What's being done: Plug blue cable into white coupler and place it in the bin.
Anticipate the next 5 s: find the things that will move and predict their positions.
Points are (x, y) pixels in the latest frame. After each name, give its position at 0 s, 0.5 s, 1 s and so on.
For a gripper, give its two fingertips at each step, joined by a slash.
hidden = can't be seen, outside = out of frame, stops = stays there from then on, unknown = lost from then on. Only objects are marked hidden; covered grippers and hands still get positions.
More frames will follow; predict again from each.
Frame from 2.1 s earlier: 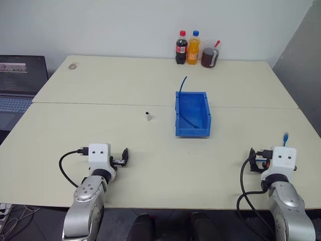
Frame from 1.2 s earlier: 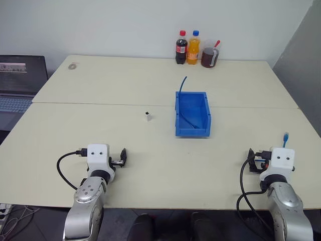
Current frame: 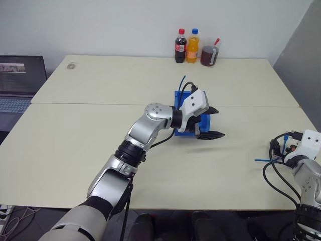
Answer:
blue network cable: (279, 155) (282, 155) (283, 152) (252, 150) (204, 156) (190, 163) (190, 163) (190, 163) (191, 163) (201, 151) (234, 106)
left gripper: (219, 112)/(225, 135) (218, 115)/(224, 137) (211, 115)/(217, 138) (171, 136)/(182, 156) (128, 171)/(147, 185) (124, 188)/(147, 198) (142, 172)/(154, 189) (160, 156)/(162, 178) (162, 159)/(163, 172) (168, 155)/(168, 159) (187, 128)/(187, 130)
right gripper: (274, 141)/(300, 143) (277, 143)/(296, 144) (278, 143)/(284, 141) (241, 142)/(243, 139) (189, 153)/(189, 148) (175, 164)/(174, 155) (188, 163)/(192, 148) (205, 161)/(215, 143) (209, 160)/(221, 143) (208, 156)/(219, 141) (189, 139)/(194, 134)

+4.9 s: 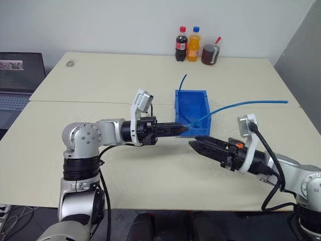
blue network cable: (235, 106) (233, 106) (229, 105) (228, 102) (234, 102) (237, 101) (239, 102) (241, 102) (242, 103) (242, 103) (234, 102)
white coupler: (148, 116) (148, 116) (148, 116) (148, 116) (148, 116) (148, 116) (148, 116) (148, 116) (148, 116) (150, 114) (152, 132)
left gripper: (188, 127)/(188, 130) (186, 130)/(186, 132) (184, 129)/(185, 131) (183, 131)/(184, 133) (149, 124)/(160, 138) (138, 118)/(152, 130) (140, 113)/(153, 125) (141, 110)/(154, 119) (146, 111)/(154, 117) (148, 113)/(156, 116) (154, 131)/(158, 136)
right gripper: (190, 143)/(195, 137) (187, 127)/(190, 125) (187, 126)/(189, 125) (188, 124)/(190, 122) (198, 121)/(200, 119) (201, 119)/(203, 117) (203, 119)/(205, 117) (204, 119)/(206, 117) (205, 119)/(207, 118) (205, 119)/(207, 118) (199, 124)/(201, 122)

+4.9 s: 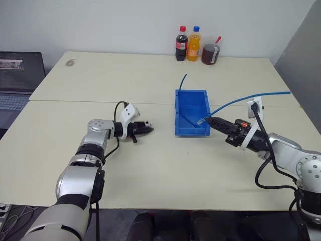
blue network cable: (241, 100) (205, 111) (196, 121) (188, 130) (182, 136) (181, 138) (180, 138) (178, 140) (179, 141) (186, 140) (192, 138)
white coupler: (148, 125) (167, 159) (168, 158) (169, 158) (169, 158) (169, 159) (169, 159) (169, 160) (169, 160) (170, 161) (171, 162)
left gripper: (149, 124)/(154, 129) (173, 159)/(173, 166) (173, 158)/(174, 165) (173, 157)/(175, 165) (173, 157)/(175, 164) (173, 158)/(175, 165) (173, 158)/(175, 165) (173, 159)/(175, 166) (172, 158)/(174, 166) (170, 153)/(173, 164) (168, 147)/(171, 162)
right gripper: (204, 119)/(206, 117) (181, 143)/(182, 139) (177, 148)/(178, 143) (174, 153)/(175, 147) (172, 156)/(172, 150) (171, 157)/(171, 151) (170, 157)/(171, 151) (169, 158)/(169, 153) (169, 159)/(170, 154) (173, 159)/(174, 155) (176, 160)/(178, 156)

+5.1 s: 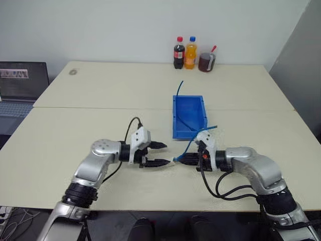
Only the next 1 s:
blue network cable: (193, 138) (221, 88) (207, 87)
white coupler: (172, 163) (189, 117) (190, 115)
left gripper: (168, 146)/(171, 162) (157, 126)/(168, 143) (153, 127)/(167, 142)
right gripper: (177, 160)/(179, 156) (197, 112)/(198, 110) (199, 98)/(200, 96)

